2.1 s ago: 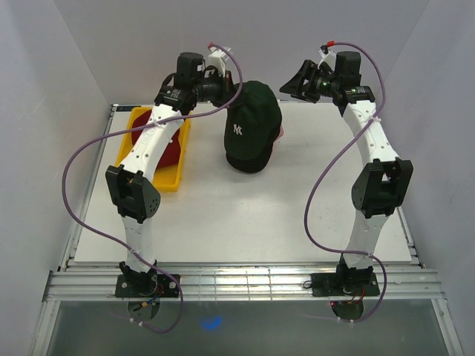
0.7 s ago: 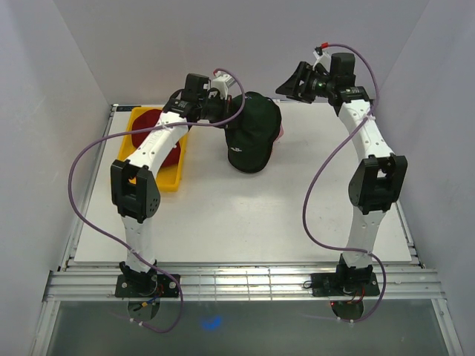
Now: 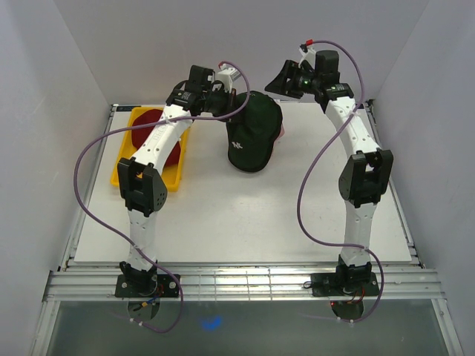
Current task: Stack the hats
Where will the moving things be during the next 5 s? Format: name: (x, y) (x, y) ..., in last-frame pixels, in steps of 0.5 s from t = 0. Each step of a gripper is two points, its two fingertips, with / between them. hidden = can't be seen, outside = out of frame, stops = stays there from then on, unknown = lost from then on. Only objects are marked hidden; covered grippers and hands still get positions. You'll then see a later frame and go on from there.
robot's right gripper: (266, 88)/(276, 91) (265, 85)/(274, 87) (261, 89)/(267, 90) (263, 92)/(269, 92) (267, 90)/(267, 90) (264, 88)/(271, 88) (261, 94)/(268, 94) (264, 94)/(265, 94) (266, 88)/(266, 88) (269, 95)/(269, 95) (270, 101)/(270, 101)

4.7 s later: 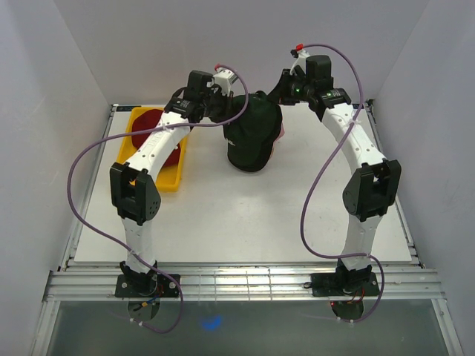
robot's left gripper: (238, 119)/(238, 119) (239, 122)/(239, 122) (239, 122)/(239, 122) (240, 123)/(240, 123) (240, 123)/(240, 123) (240, 122)/(240, 122) (240, 121)/(240, 121) (220, 113)/(229, 113) (214, 130)/(218, 129) (220, 140)/(223, 139) (222, 138)/(225, 136)
robot's right gripper: (269, 97)/(269, 97) (271, 103)/(273, 104) (274, 81)/(283, 82) (266, 91)/(273, 92) (266, 96)/(268, 96) (272, 97)/(272, 97) (276, 99)/(276, 99) (278, 100)/(278, 100) (281, 106)/(281, 106) (282, 113)/(282, 113) (281, 118)/(282, 118)

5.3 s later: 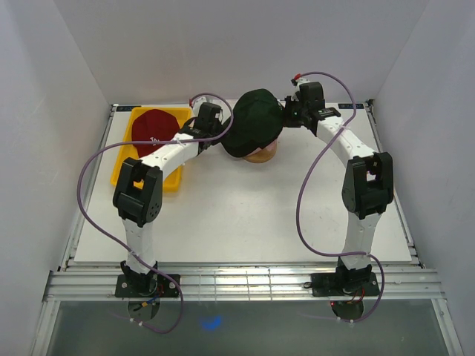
robot's left gripper: (223, 136)/(225, 135) (225, 139)/(225, 139) (225, 143)/(225, 143) (220, 137)/(220, 137) (224, 103)/(230, 101) (253, 99)/(261, 99) (253, 101)/(261, 101) (249, 111)/(256, 110) (246, 107)/(260, 106) (227, 87)/(246, 84) (166, 115)/(182, 106)
robot's right gripper: (282, 123)/(282, 123) (283, 125)/(283, 125) (283, 126)/(295, 127) (286, 122)/(301, 124) (287, 105)/(303, 110) (286, 115)/(301, 121) (286, 115)/(299, 120) (281, 109)/(295, 116) (278, 102)/(292, 109) (283, 90)/(296, 99) (291, 91)/(304, 101)

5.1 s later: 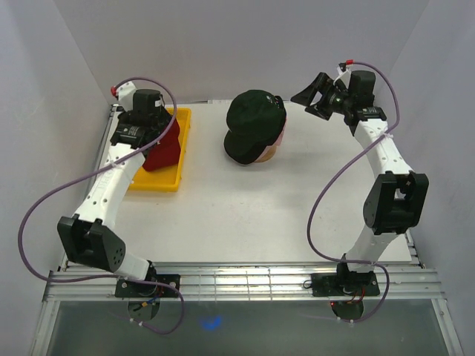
red cap: (156, 139) (156, 139) (156, 139) (156, 139) (157, 138) (157, 126) (158, 96) (190, 53) (235, 60) (245, 76) (246, 84)
robot's left gripper: (145, 128)/(161, 116) (156, 184)/(163, 164) (165, 178)/(166, 158) (166, 176)/(166, 156) (162, 168)/(162, 158) (159, 140)/(159, 140) (152, 103)/(152, 103) (175, 69)/(175, 69) (195, 75)/(195, 75) (198, 94)/(198, 94) (199, 96)/(199, 96)
robot's right gripper: (292, 99)/(305, 109) (288, 119)/(301, 127) (288, 121)/(301, 129) (287, 122)/(300, 129) (287, 120)/(300, 127) (287, 121)/(299, 128) (287, 114)/(299, 120) (295, 83)/(303, 91) (299, 75)/(303, 86) (301, 70)/(305, 81) (286, 71)/(293, 80)

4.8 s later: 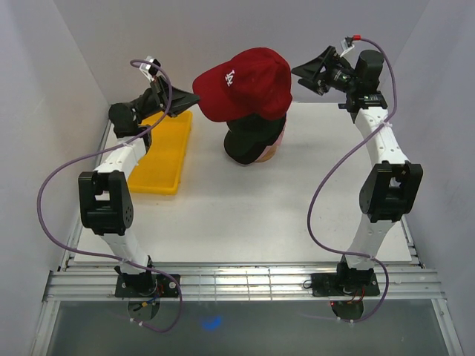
red cap: (246, 85) (246, 81) (246, 81) (245, 87) (242, 93) (242, 94) (247, 100) (249, 108) stops
robot's left gripper: (199, 97)/(199, 97) (199, 93)/(199, 93) (199, 91)/(199, 91) (200, 100)/(200, 100) (200, 101)/(200, 101) (204, 113)/(204, 113) (211, 119)/(211, 119) (214, 129)/(214, 129) (217, 137)/(214, 129) (218, 141)/(216, 134) (219, 144)/(219, 138)
robot's right gripper: (292, 70)/(299, 80) (279, 77)/(287, 84) (283, 84)/(285, 86) (291, 70)/(292, 71) (285, 79)/(292, 82) (283, 85)/(290, 88) (282, 86)/(290, 89) (283, 86)/(290, 90) (283, 88)/(290, 92) (282, 89)/(289, 92) (276, 94)/(285, 98)

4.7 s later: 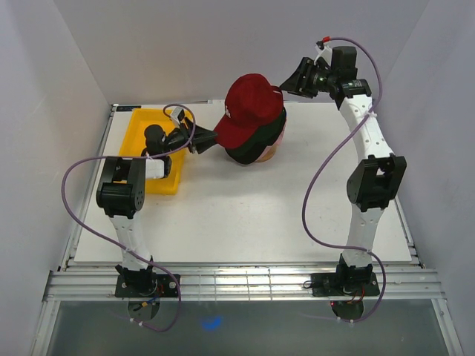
robot's left gripper: (218, 141)/(217, 134) (219, 143)/(219, 138) (219, 139)/(219, 137) (219, 139)/(219, 138) (219, 141)/(219, 139) (219, 144)/(219, 143) (219, 144)/(220, 143) (222, 146)/(223, 145) (224, 157)/(224, 157) (211, 161)/(217, 154) (215, 152)/(220, 140)
robot's right gripper: (280, 88)/(287, 91) (277, 94)/(284, 97) (277, 89)/(286, 92) (278, 89)/(287, 92) (278, 94)/(287, 97) (278, 95)/(285, 97) (281, 96)/(283, 97) (281, 101)/(283, 101) stops

